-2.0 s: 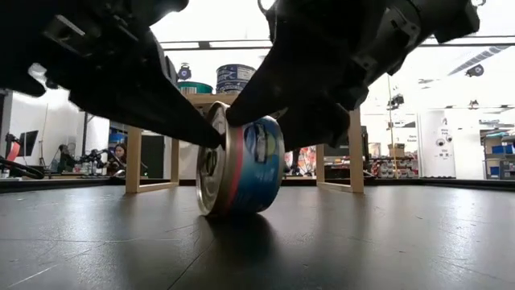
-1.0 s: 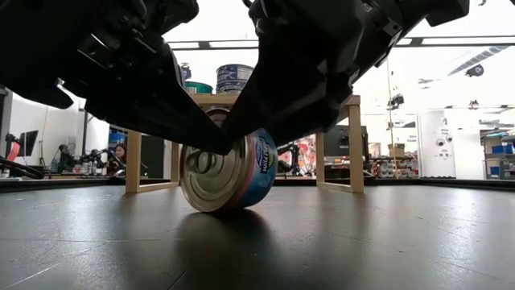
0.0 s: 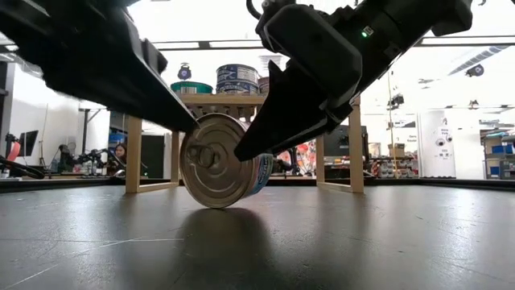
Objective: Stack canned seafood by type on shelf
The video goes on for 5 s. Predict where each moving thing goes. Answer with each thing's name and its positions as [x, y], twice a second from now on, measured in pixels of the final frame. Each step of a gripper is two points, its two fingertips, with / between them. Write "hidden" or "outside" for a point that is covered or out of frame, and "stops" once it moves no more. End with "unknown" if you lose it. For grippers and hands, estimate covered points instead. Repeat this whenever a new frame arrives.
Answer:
light blue and pink seafood can: [225, 160] [229, 160] [284, 109] [287, 47] [280, 19] [271, 11] [261, 5] [251, 2] [253, 2] [249, 0] hidden
left gripper: [192, 130]/[198, 126] [192, 88]/[195, 82] outside [181, 0]/[165, 0] [205, 0]/[203, 0] [217, 0]/[220, 11] [225, 0]/[229, 21] [230, 0]/[232, 13] [234, 0]/[235, 10] [234, 0]/[234, 0] [224, 0]/[224, 0]
right gripper: [238, 155]/[259, 155] [249, 155]/[267, 153] [315, 83]/[314, 111] [328, 14]/[321, 61] [318, 0]/[313, 36] [305, 0]/[301, 25] [290, 0]/[288, 16] [277, 0]/[275, 9] [277, 0]/[276, 8] [275, 0]/[275, 0] [288, 0]/[286, 0]

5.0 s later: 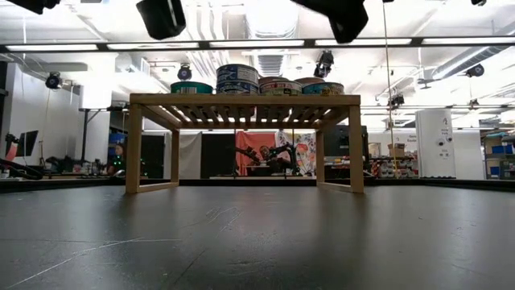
light blue and pink seafood can: hidden hidden hidden [230, 0] hidden hidden hidden [282, 14] [280, 21] [277, 31] [274, 42]
left gripper: [224, 0]/[224, 0] [221, 0]/[220, 0] [220, 0]/[219, 0] [223, 0]/[222, 0] [227, 0]/[223, 0] [219, 0]/[216, 0] [207, 0]/[206, 0] [196, 0]/[198, 9] [188, 0]/[191, 15] [181, 0]/[184, 15] [174, 0]/[178, 16]
right gripper: [288, 0]/[286, 0] outside [310, 0]/[323, 0] [299, 0]/[312, 0] [293, 0]/[306, 0] outside outside [288, 0]/[286, 15] [286, 6]/[285, 22] [283, 16]/[281, 33] [279, 27]/[278, 45]

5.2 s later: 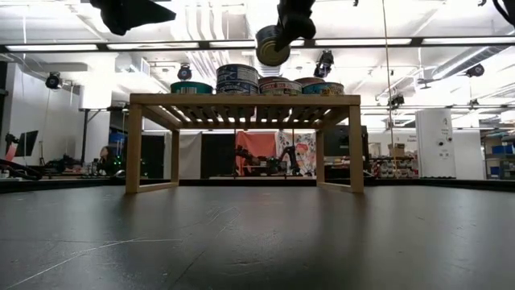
light blue and pink seafood can: [273, 46] [274, 54] [275, 61] [275, 64] [274, 64] [273, 64] [273, 65] [273, 67] stops
left gripper: [171, 0]/[175, 16] [179, 0]/[182, 21] [182, 0]/[185, 22] [182, 0]/[185, 22] [182, 0]/[185, 22] [182, 0]/[185, 22] [182, 0]/[184, 22] [182, 0]/[184, 22] [182, 0]/[184, 25] [185, 4]/[185, 37] [190, 11]/[190, 48]
right gripper: [278, 31]/[277, 49] [279, 39]/[278, 57] [280, 47]/[279, 64] [280, 51]/[279, 67] [280, 50]/[277, 67] [279, 49]/[275, 68] [279, 49]/[274, 68] [278, 44]/[272, 69] [277, 34]/[271, 61] [284, 6]/[278, 31] [322, 4]/[317, 19]

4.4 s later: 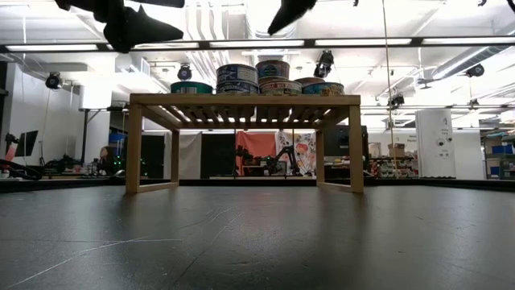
dark blue albacore tuna can: hidden hidden hidden hidden hidden hidden hidden [497, 194] [490, 194] [485, 194] [478, 194]
left gripper: [183, 2]/[183, 35] [189, 10]/[189, 46] [194, 17]/[194, 58] [198, 26]/[199, 68] [203, 31]/[200, 70] [209, 38]/[202, 74] [210, 40]/[203, 75] [211, 40]/[203, 76] [215, 44]/[206, 82] [231, 39]/[222, 82] [238, 20]/[231, 73]
right gripper: [277, 6]/[270, 33] [314, 4]/[309, 21] [352, 2]/[347, 9] [410, 0]/[406, 0] outside outside outside [428, 155]/[433, 151] [371, 109]/[375, 106] [437, 103]/[441, 100] [483, 152]/[488, 149]

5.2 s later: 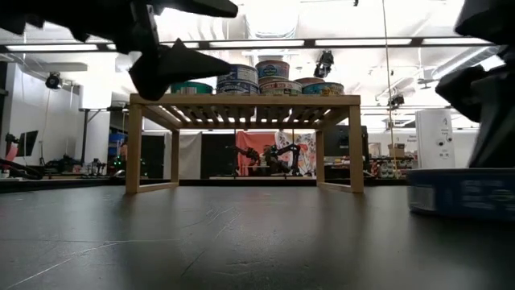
dark blue albacore tuna can: [474, 194] [428, 194] [428, 194] [428, 194] [415, 195] [396, 195] [363, 195] stops
left gripper: [237, 11]/[231, 68] [214, 7]/[208, 60] [229, 55]/[227, 81] [248, 97]/[255, 87] [248, 95]/[255, 86] [249, 93]/[255, 84] [252, 89]/[258, 80] [267, 85]/[273, 76] [308, 91]/[314, 85] [313, 140]/[317, 133] [312, 163]/[315, 155]
right gripper: [467, 173]/[473, 171] [388, 164]/[394, 164] [392, 151]/[398, 154] [460, 151]/[467, 154] [455, 165]/[463, 169] [443, 176]/[452, 180] [411, 175]/[421, 179] [414, 176]/[422, 180] [414, 173]/[422, 177] [428, 177]/[436, 179] [421, 165]/[428, 174]

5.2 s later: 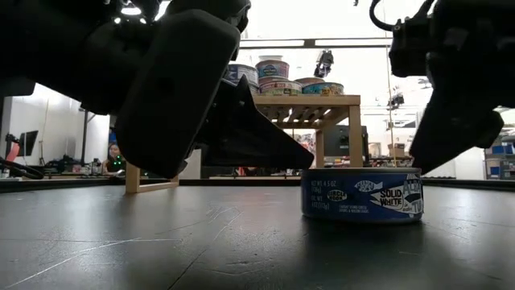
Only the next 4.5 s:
dark blue albacore tuna can: [362, 195] [362, 195] [364, 195] [364, 193] [350, 173] [332, 157] [319, 157] stops
left gripper: [309, 166]/[313, 158] [327, 149]/[332, 142] [326, 166]/[330, 159] [325, 166]/[328, 159] [321, 183]/[324, 177] [317, 196]/[320, 189] [318, 191]/[321, 184] [318, 189]/[322, 182] stops
right gripper: [411, 157]/[418, 173] [414, 156]/[424, 179] [411, 134]/[419, 172] [403, 122]/[415, 171] [389, 109]/[403, 163] [373, 90]/[384, 151] [349, 75]/[353, 130] [328, 98]/[343, 131] [319, 128]/[337, 134] [319, 129]/[335, 133]

